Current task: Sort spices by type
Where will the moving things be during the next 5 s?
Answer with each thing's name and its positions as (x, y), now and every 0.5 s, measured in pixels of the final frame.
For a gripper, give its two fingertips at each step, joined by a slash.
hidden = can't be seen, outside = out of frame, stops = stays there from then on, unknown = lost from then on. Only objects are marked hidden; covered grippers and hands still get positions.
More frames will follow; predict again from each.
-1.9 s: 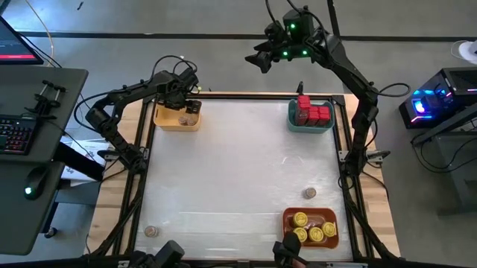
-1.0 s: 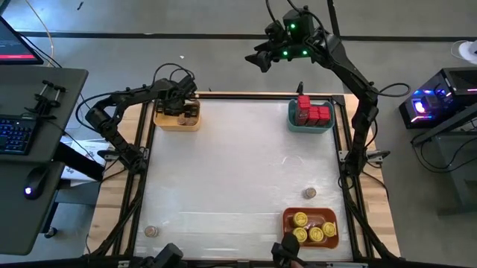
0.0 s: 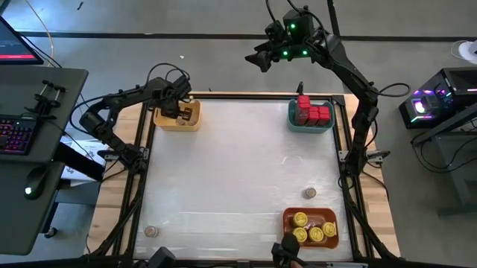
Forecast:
robot's left gripper: (172, 117)/(172, 117) (175, 123)/(175, 123) (177, 123)/(177, 123) (177, 118)/(177, 118) (177, 162)/(177, 163) (167, 190)/(162, 201) (150, 222)/(145, 239) (150, 219)/(147, 235) (155, 219)/(150, 235) (156, 221)/(151, 237) (155, 227)/(152, 233)
robot's right gripper: (245, 58)/(254, 50) (245, 58)/(254, 50) (245, 58)/(254, 50) (245, 58)/(254, 50) (245, 58)/(254, 50) (251, 83)/(258, 75) (246, 105)/(250, 92) stops

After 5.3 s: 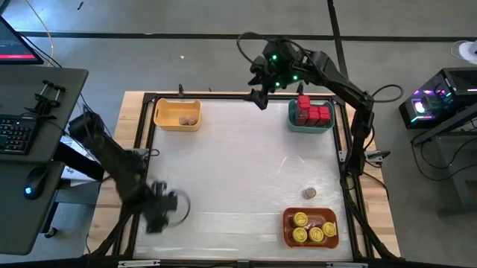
robot's left gripper: (166, 211)/(165, 217) (191, 131)/(195, 133) (172, 98)/(177, 99) (168, 108)/(173, 108) (170, 113)/(174, 110) (171, 117)/(175, 115) (170, 119)/(178, 115) (170, 116)/(178, 112) (171, 105)/(173, 104) (177, 110)/(177, 110) (176, 112)/(176, 112)
robot's right gripper: (243, 100)/(248, 86) (246, 79)/(254, 69) (249, 73)/(259, 65) (251, 72)/(261, 63) (251, 73)/(260, 62) (251, 72)/(260, 62) stops

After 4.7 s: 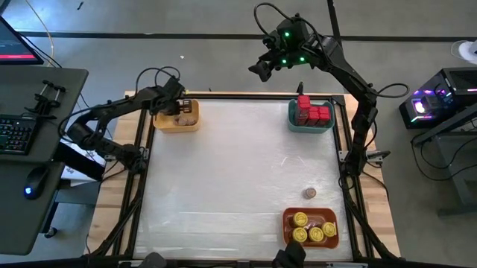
robot's left gripper: (176, 111)/(176, 111) (175, 111)/(175, 111) (177, 107)/(177, 107) (176, 111)/(176, 111) (178, 116)/(178, 116) (176, 109)/(176, 109) (200, 94)/(200, 94) (211, 92)/(211, 92) (210, 80)/(210, 80) (213, 84)/(215, 87) (214, 88)/(217, 91)
robot's right gripper: (249, 69)/(259, 59) (249, 69)/(259, 59) (249, 69)/(259, 59) (249, 69)/(258, 60) (249, 69)/(258, 60) (249, 68)/(259, 58) (270, 93)/(278, 84) (299, 163)/(312, 155) (308, 187)/(324, 184) (304, 195)/(320, 194) (305, 196)/(314, 195)

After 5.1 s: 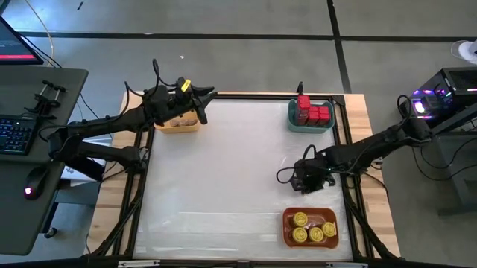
robot's left gripper: (215, 88)/(217, 91) (210, 84)/(213, 88) (210, 84)/(212, 87) (210, 85)/(213, 88) (211, 85)/(213, 89) (211, 86)/(214, 90) (205, 88)/(207, 92) (200, 86)/(202, 90) (196, 88)/(198, 92) (193, 88)/(195, 92) (202, 107)/(205, 114)
robot's right gripper: (303, 194)/(308, 194) (287, 178)/(288, 177) (285, 138)/(285, 138) (285, 133)/(285, 133) (285, 136)/(285, 136) (283, 138)/(283, 138) (259, 138)/(259, 138) (236, 139)/(236, 139) (215, 146)/(215, 146) (206, 138)/(206, 138) (246, 106)/(246, 106)

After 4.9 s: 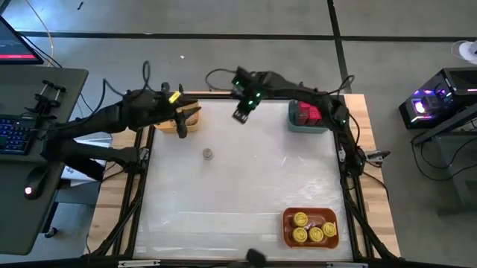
small spice jar with beige lid: (208, 154) (208, 154) hidden hidden hidden hidden (191, 116) (181, 116) (175, 116) (172, 116) (169, 117)
robot's left gripper: (198, 100)/(200, 105) (212, 134)/(213, 144) (205, 144)/(209, 153) (205, 148)/(208, 157) (206, 149)/(209, 159) (201, 149)/(203, 155) (175, 101)/(180, 105) (162, 113)/(169, 115) (161, 118)/(168, 120) (159, 119)/(169, 121) (164, 112)/(173, 114)
robot's right gripper: (236, 115)/(236, 115) (267, 87)/(267, 87) (285, 81)/(285, 81) (285, 81)/(285, 81) (285, 81)/(285, 81) (284, 81)/(284, 81) (283, 81)/(283, 81) (281, 82)/(281, 82) (277, 85)/(277, 85) stops

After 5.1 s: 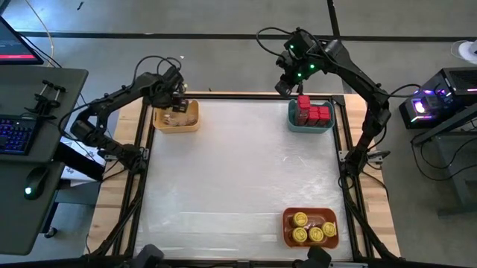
robot's left gripper: (165, 108)/(175, 110) (165, 110)/(174, 112) (164, 112)/(174, 115) (167, 112)/(173, 114) (169, 112)/(170, 112) (167, 108)/(170, 110) (163, 112)/(173, 114) (162, 118)/(173, 118) (171, 108)/(181, 108) (170, 113)/(181, 112) (170, 112)/(179, 110)

